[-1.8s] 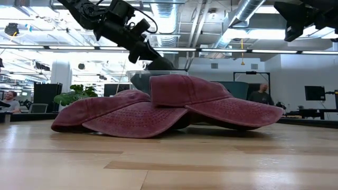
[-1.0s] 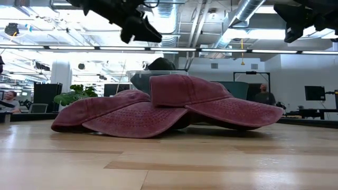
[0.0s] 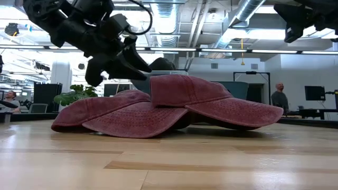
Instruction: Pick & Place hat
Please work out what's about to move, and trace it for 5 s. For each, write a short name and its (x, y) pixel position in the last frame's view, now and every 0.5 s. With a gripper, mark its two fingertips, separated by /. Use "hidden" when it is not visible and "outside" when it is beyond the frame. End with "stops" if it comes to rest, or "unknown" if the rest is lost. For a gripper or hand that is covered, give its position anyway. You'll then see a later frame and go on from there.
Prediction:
maroon baseball cap: (212, 102) (212, 102) (212, 102) (212, 102) (212, 102) (212, 102) (214, 102) (223, 102) (227, 103) stops
maroon baseball cap: (123, 116) (123, 116) (123, 116) (123, 116) (123, 116) (123, 116) (124, 116) (131, 116) (134, 117) stops
robot's left gripper: (151, 71)/(146, 78) (150, 66)/(145, 73) (149, 68)/(144, 75) (149, 68)/(144, 75) (146, 73)/(140, 80) (144, 73)/(136, 80) (157, 85)/(148, 94) (172, 88)/(163, 96) (165, 71)/(153, 74) (169, 75)/(158, 79) (176, 81)/(165, 86)
robot's right gripper: outside/(274, 7) outside/(274, 9) outside/(274, 8) (280, 2)/(271, 12) stops

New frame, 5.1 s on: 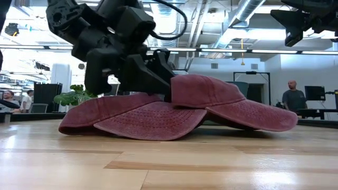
maroon baseball cap: (229, 103) (230, 104) (230, 104) (228, 99) (223, 83) (194, 52) (190, 27) (199, 6) (193, 28) (194, 57) (202, 73)
robot's left gripper: (181, 86)/(171, 91) (184, 80)/(177, 85) (182, 81)/(180, 84) (186, 68)/(186, 68) (192, 42)/(192, 42) outside outside outside (179, 6)/(179, 6) (199, 50)/(199, 50) (198, 50)/(198, 50)

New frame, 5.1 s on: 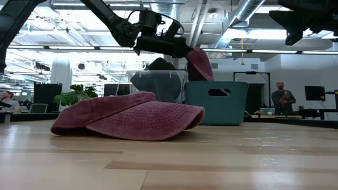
maroon baseball cap: (203, 77) (205, 85) (206, 87) (205, 88) (204, 91) stops
robot's left gripper: (199, 52)/(199, 52) (202, 65)/(203, 65) (200, 69)/(201, 70) (195, 43)/(196, 43) (181, 49)/(181, 49) (163, 76)/(160, 76) (136, 50)/(133, 44) (129, 57)/(127, 52) (130, 69)/(127, 62) (130, 76)/(128, 70) (131, 87)/(132, 81)
robot's right gripper: (277, 4)/(269, 14) (277, 6)/(269, 16) (277, 7)/(269, 17) stops

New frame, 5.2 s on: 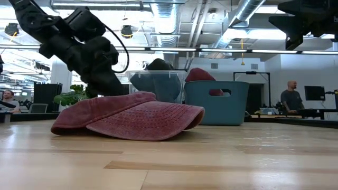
maroon baseball cap: (128, 117) (128, 117) (133, 117) (138, 117) (143, 117) (147, 116) (148, 116) (149, 116) (150, 116) stops
robot's left gripper: (122, 98)/(123, 92) (116, 101)/(115, 94) (111, 117)/(111, 112) (113, 112)/(113, 106) (116, 99)/(116, 99) (114, 94)/(114, 94) (116, 92)/(116, 92) (118, 91)/(118, 90) (122, 93)/(121, 93) (121, 90)/(121, 90) (124, 91)/(123, 89)

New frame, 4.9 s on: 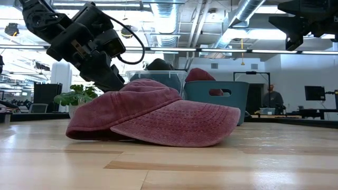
maroon baseball cap: (152, 116) (155, 119) (155, 119) (155, 119) (166, 119) (176, 120) (176, 120) (176, 120) (176, 120) (176, 120) (184, 119)
robot's left gripper: (122, 90)/(122, 89) (129, 95)/(124, 88) (118, 100)/(113, 93) (123, 119)/(118, 112) (123, 97)/(114, 87) (126, 105)/(119, 97) (121, 122)/(116, 114) (130, 118)/(123, 110) (132, 114)/(125, 106) (133, 109)/(126, 100) (132, 102)/(124, 93)

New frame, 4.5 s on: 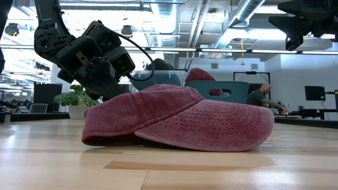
maroon baseball cap: (176, 120) (184, 119) (191, 118) (199, 118) (201, 112) (174, 79) (175, 68) (186, 47) (194, 27) (197, 23) (203, 34)
robot's left gripper: (133, 109)/(126, 100) (132, 102)/(124, 93) (143, 92)/(135, 83) (149, 81)/(149, 81) (152, 71)/(152, 71) (156, 25)/(156, 25) (162, 14)/(162, 14) outside outside outside (201, 6)/(201, 6)

